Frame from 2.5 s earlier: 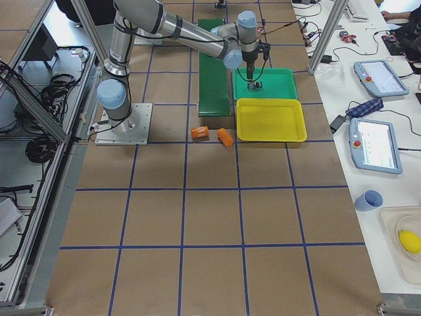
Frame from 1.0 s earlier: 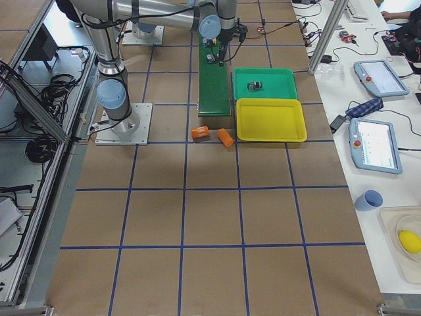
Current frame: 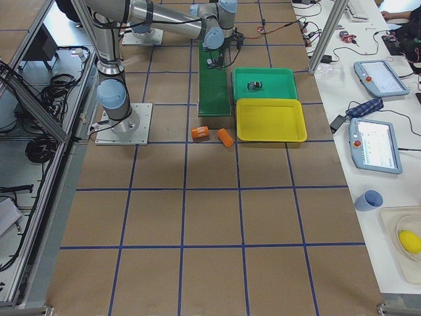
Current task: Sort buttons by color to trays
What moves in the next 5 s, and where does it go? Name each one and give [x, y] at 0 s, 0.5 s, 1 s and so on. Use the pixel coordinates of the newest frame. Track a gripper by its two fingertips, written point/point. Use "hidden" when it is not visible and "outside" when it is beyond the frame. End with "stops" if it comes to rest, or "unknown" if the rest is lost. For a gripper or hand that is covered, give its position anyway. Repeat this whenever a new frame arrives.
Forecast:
yellow push button: [214, 63] [214, 65] [214, 67] [220, 71] [231, 77] [242, 83] [248, 97] [253, 110] [258, 122] stops
yellow push button: [209, 47] [209, 49] [210, 51] [210, 53] [210, 56] [210, 58] hidden hidden hidden hidden [210, 70]
robot's left gripper: [211, 24]/[214, 27] [213, 16]/[217, 22] outside outside outside outside outside outside stops
robot's right gripper: [221, 59]/[219, 70] [218, 59]/[217, 70] [215, 61]/[213, 72] [213, 70]/[213, 74] [222, 68]/[221, 73] [241, 85]/[241, 90] [254, 107]/[254, 113] [260, 116]/[260, 124] [260, 107]/[259, 120] [243, 81]/[242, 94] [222, 65]/[221, 76]

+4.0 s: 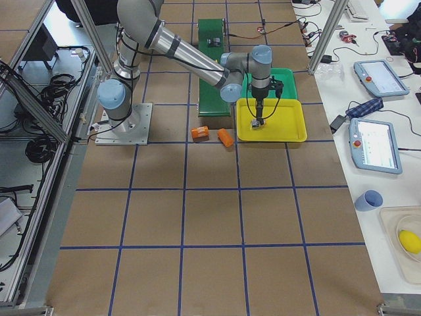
yellow push button: hidden hidden [210, 70] [210, 72] [210, 74] [210, 76] [218, 77] [228, 78] [237, 85] [246, 98] [254, 110]
green push button: [214, 42] hidden hidden hidden hidden hidden hidden [214, 59] hidden hidden hidden
robot's right gripper: [260, 107]/[259, 120] [243, 82]/[243, 94] [222, 65]/[222, 76] [214, 65]/[213, 76] [212, 67]/[211, 78] [210, 72]/[209, 82] [209, 78]/[208, 83] [219, 79]/[218, 83] [245, 90]/[244, 95] [255, 104]/[255, 109] [257, 98]/[256, 109]

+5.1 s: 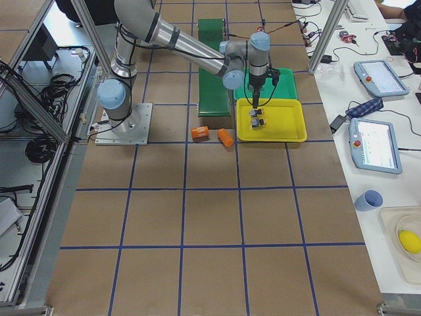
green push button: hidden hidden [215, 72] [216, 72] [219, 71] [227, 73] [247, 79] [260, 86] [262, 92] stops
robot's right gripper: [256, 95]/[255, 107] [239, 70]/[237, 82] [224, 62]/[221, 73] [218, 69]/[216, 79] [219, 76]/[217, 81] [228, 70]/[227, 75] [251, 75]/[251, 80] [263, 81]/[262, 87] [262, 75]/[261, 87] [248, 62]/[246, 74] [217, 45]/[214, 57]

